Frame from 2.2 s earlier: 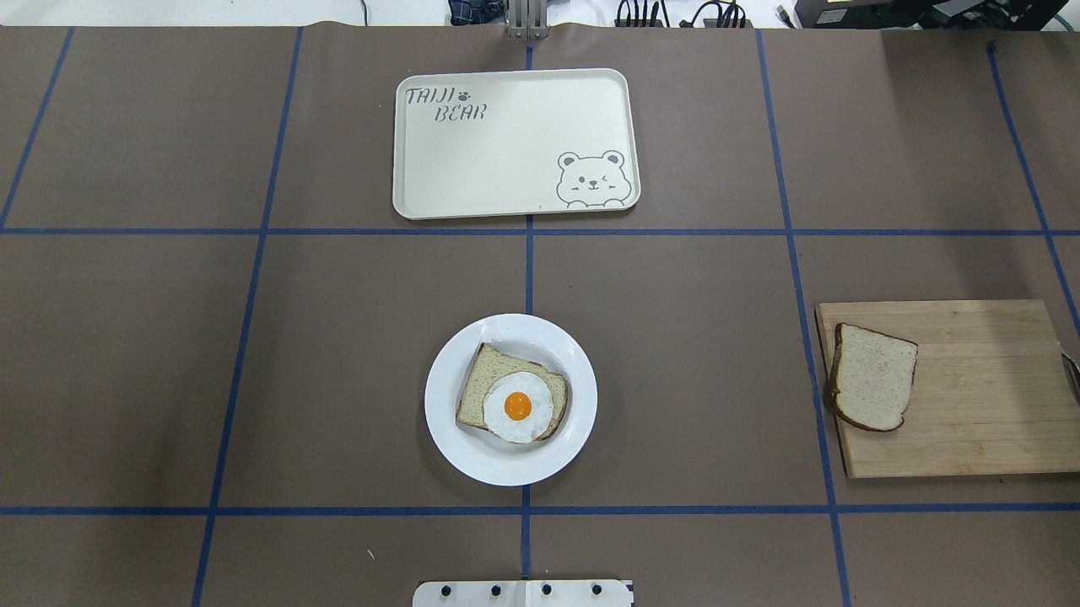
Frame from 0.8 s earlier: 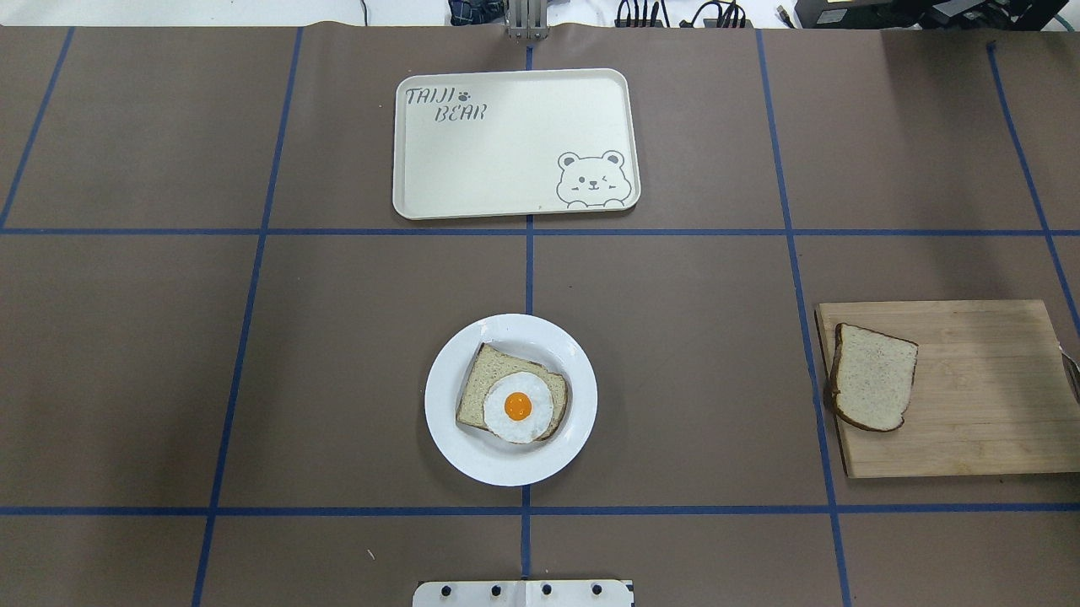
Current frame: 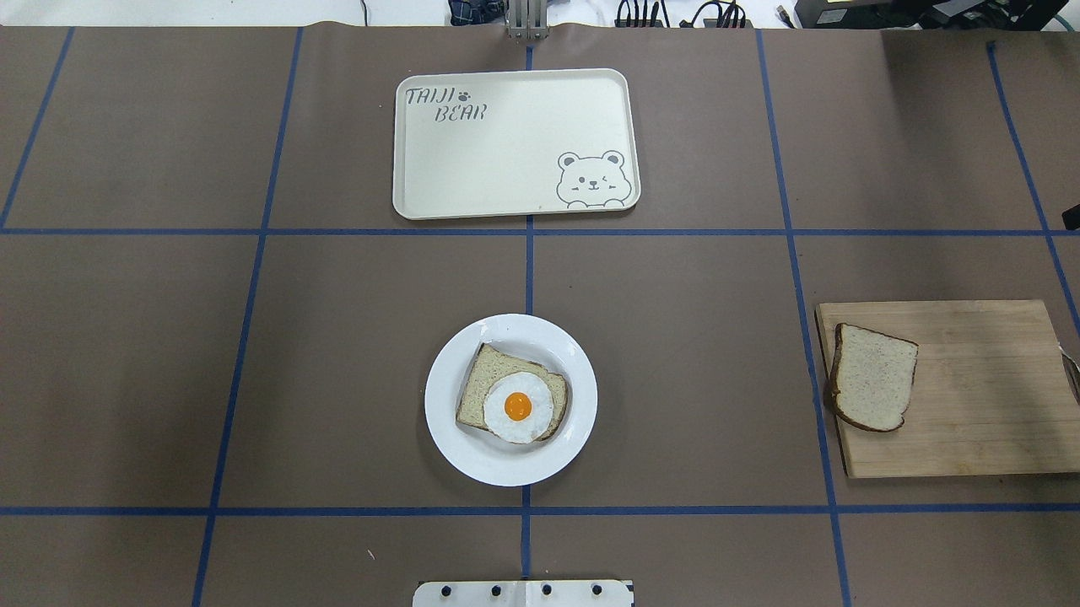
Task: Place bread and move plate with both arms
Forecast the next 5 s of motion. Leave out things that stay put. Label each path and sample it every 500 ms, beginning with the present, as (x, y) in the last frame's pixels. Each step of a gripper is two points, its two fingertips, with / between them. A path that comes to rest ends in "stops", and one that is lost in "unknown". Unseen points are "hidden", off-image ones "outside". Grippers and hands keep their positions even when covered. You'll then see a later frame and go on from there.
robot's right gripper: (1071, 225)/outside (969, 288)/(1035, 303) (951, 342)/(1001, 363) (909, 371)/(960, 388) (897, 382)/(947, 398) (895, 385)/(934, 397) (890, 384)/(927, 395) (892, 384)/(924, 394) (895, 386)/(919, 394) (903, 390)/(916, 395) (902, 392)/(919, 397)

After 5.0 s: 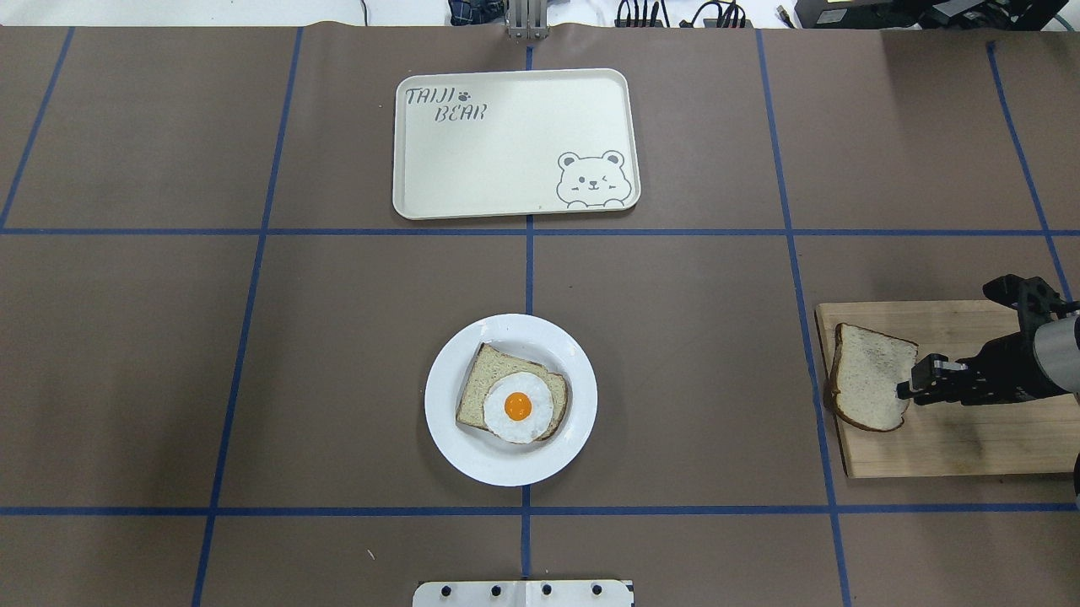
plain bread slice: (872, 376) (874, 378) (870, 373) (845, 345) (744, 318) (596, 314) (518, 377) (505, 405) stops
robot's right gripper: (902, 392)/(919, 397) (901, 393)/(916, 397) (906, 388)/(908, 389) (900, 357)/(902, 358) (778, 294)/(779, 294) (599, 333)/(600, 334) (536, 396)/(537, 397) (543, 408)/(544, 408) (551, 402)/(552, 402) (524, 382)/(553, 386) (565, 299)/(623, 317)

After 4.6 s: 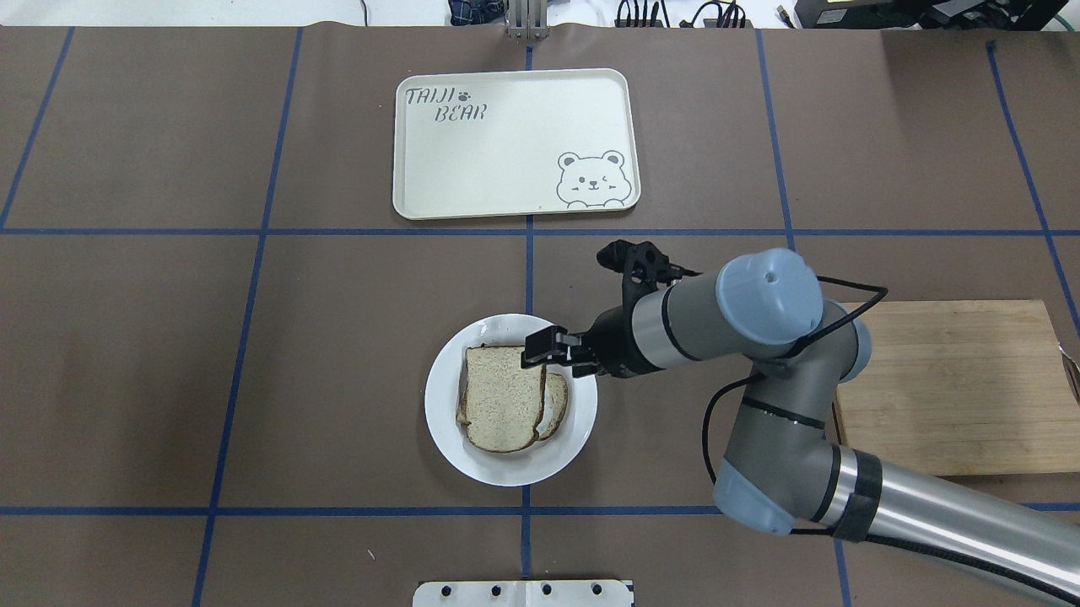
robot's left gripper: outside outside (154, 186)/(210, 165) (312, 238)/(356, 207) (391, 313)/(429, 287) (415, 356)/(453, 334) (427, 380)/(461, 361) (428, 390)/(461, 373) (442, 394)/(465, 383) (452, 391)/(460, 387) (461, 395)/(464, 393)
robot's right gripper: (526, 365)/(568, 372) (589, 272)/(648, 294) (679, 205)/(737, 234) (747, 195)/(805, 217) (774, 204)/(832, 222) (772, 209)/(831, 226) (767, 214)/(826, 230) stops

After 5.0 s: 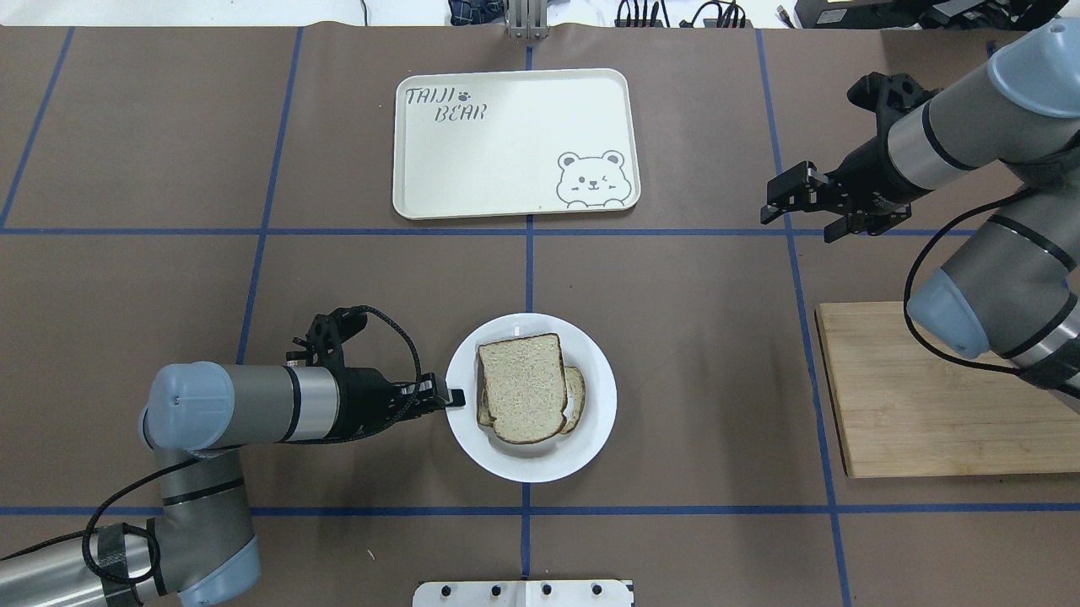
plain bread slice: (523, 388) (542, 391) (558, 350) (550, 234) (535, 173) (519, 132) (511, 117) stops
round white plate: (532, 398) (547, 401) (565, 360) (557, 244) (541, 183) (521, 141) (510, 125) stops
bread slice with fried egg: (530, 393) (545, 396) (563, 357) (554, 241) (538, 182) (520, 141) (510, 126) stops
robot's left gripper: (462, 397)/(465, 395) (478, 403)/(480, 402) (494, 368)/(496, 367) (494, 246)/(496, 244) (488, 169)/(490, 166) (487, 156)/(488, 153) (475, 184)/(488, 154) (400, 220)/(445, 181) (248, 210)/(308, 201) (112, 174)/(180, 178) outside/(50, 173)
robot's right gripper: (764, 220)/(823, 236) (765, 219)/(824, 235) (770, 213)/(829, 231) (797, 205)/(856, 221) (825, 193)/(886, 206) (828, 190)/(889, 203) (830, 191)/(891, 203) (882, 184)/(945, 187) (949, 147)/(1018, 150) (1015, 151)/outside outside

